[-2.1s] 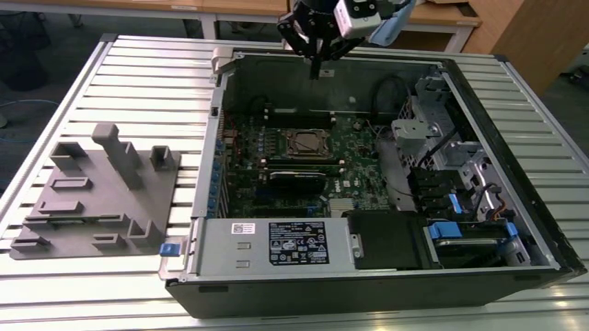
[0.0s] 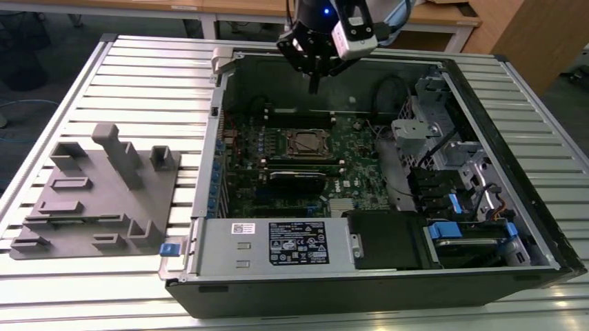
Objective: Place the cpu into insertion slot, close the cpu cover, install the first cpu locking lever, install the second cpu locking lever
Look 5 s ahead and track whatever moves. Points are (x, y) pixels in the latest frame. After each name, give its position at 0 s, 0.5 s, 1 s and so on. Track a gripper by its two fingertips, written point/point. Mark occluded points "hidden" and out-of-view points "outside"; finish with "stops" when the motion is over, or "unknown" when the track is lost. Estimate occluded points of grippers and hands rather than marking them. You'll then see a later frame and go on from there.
gripper: (314, 100)/(313, 100) (314, 105)/(313, 105) (313, 109)/(313, 109) (313, 113)/(312, 113) (312, 114)/(312, 114) (312, 116)/(312, 116) (312, 119)/(311, 119) (311, 123)/(311, 123) (311, 126)/(310, 126) (310, 130)/(310, 130) (310, 132)/(309, 132)

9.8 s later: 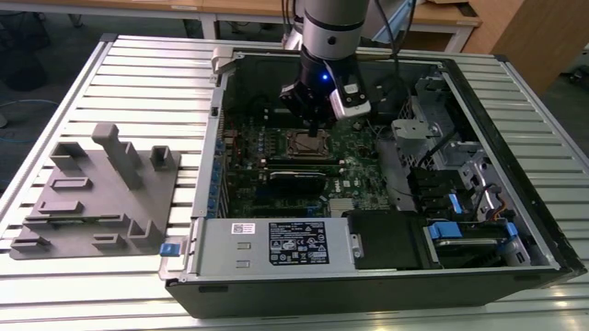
gripper: (314, 140)/(314, 139) (314, 141)/(314, 141) (313, 143)/(313, 143) (308, 145)/(307, 145) (306, 147)/(306, 146) (304, 148)/(304, 148) (303, 149)/(302, 149) (302, 149)/(302, 149) (301, 152)/(301, 152) (299, 155)/(299, 155) (297, 156)/(297, 156)

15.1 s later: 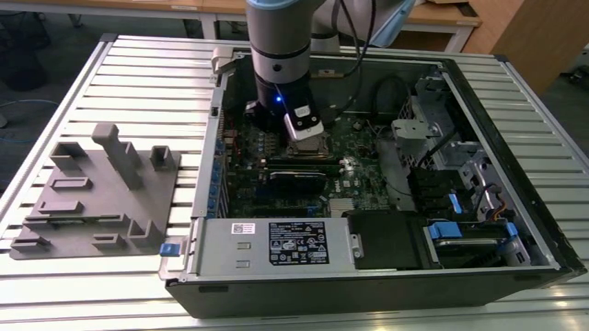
gripper: (287, 150)/(287, 150) (287, 146)/(287, 146) (287, 145)/(287, 145) (291, 145)/(290, 145) (296, 145)/(296, 145) (303, 145)/(303, 145) (307, 145)/(307, 145) (308, 145)/(307, 145) (314, 146)/(313, 145) (315, 143)/(315, 143) (315, 138)/(315, 138)

